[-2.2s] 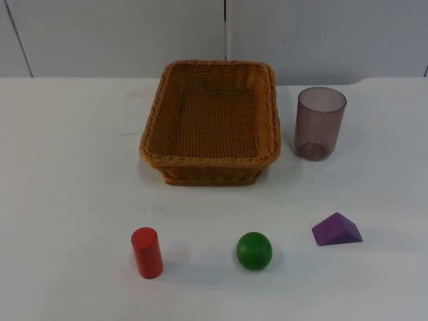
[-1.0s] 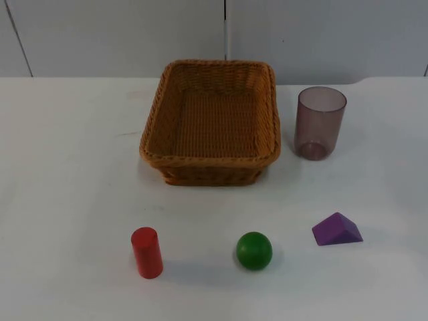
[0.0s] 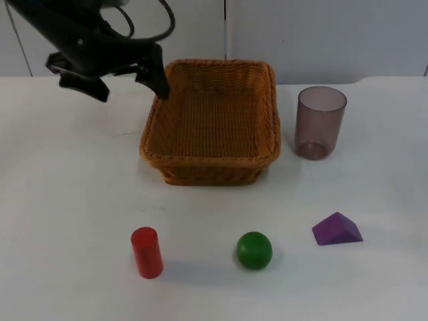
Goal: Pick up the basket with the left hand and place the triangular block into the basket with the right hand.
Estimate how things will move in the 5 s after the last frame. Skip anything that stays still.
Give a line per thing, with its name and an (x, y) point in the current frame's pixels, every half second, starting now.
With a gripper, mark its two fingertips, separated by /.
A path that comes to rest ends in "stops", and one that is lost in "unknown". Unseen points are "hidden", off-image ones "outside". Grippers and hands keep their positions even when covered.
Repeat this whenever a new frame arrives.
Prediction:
brown wicker basket: (211, 123) (212, 125) (209, 122) (177, 91) (130, 138) (99, 171) (89, 179) (85, 175) (83, 169) stops
purple triangular block: (337, 230) (337, 230) (337, 230) (337, 230) (337, 230) (337, 230) (337, 230) (337, 230) (337, 230) (347, 211) (368, 124)
left gripper: (106, 100)/(166, 98) (143, 135)/(184, 132) (156, 131)/(168, 133) (117, 102)/(131, 103) (51, 156)/(69, 155) (8, 192)/(27, 189) (1, 199)/(17, 197) (0, 195)/(15, 193) (0, 191)/(15, 189) stops
right gripper: outside outside outside outside outside outside outside (368, 230)/(366, 154) (355, 271)/(346, 200) (352, 233)/(346, 198) (363, 138)/(366, 116)

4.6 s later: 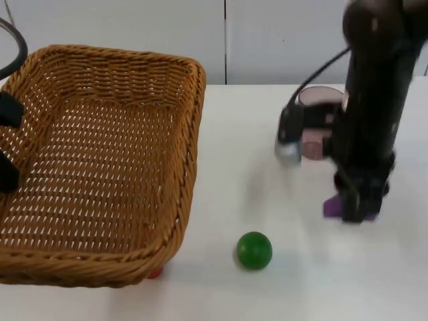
brown wicker basket: (82, 167) (82, 167) (82, 167) (83, 167) (84, 164) (83, 159) (105, 123) (133, 98) (151, 112) (169, 125) (180, 133)
purple triangular block: (349, 206) (373, 104) (328, 35) (201, 31) (159, 91) (133, 123) (148, 95) (168, 78) (182, 94) (197, 109) (205, 118)
left gripper: (0, 190)/(15, 188) (0, 190)/(15, 188) (0, 190)/(16, 188) (0, 189)/(17, 187) (0, 187)/(19, 185) (0, 183)/(19, 181) (33, 147)/(51, 145) (57, 111)/(83, 109) (42, 99)/(90, 96) (28, 87)/(97, 82) (19, 80)/(102, 74)
right gripper: (352, 221)/(348, 195) (366, 117)/(370, 96) (315, 46)/(325, 29) (199, 30)/(209, 13) outside outside outside outside outside outside outside

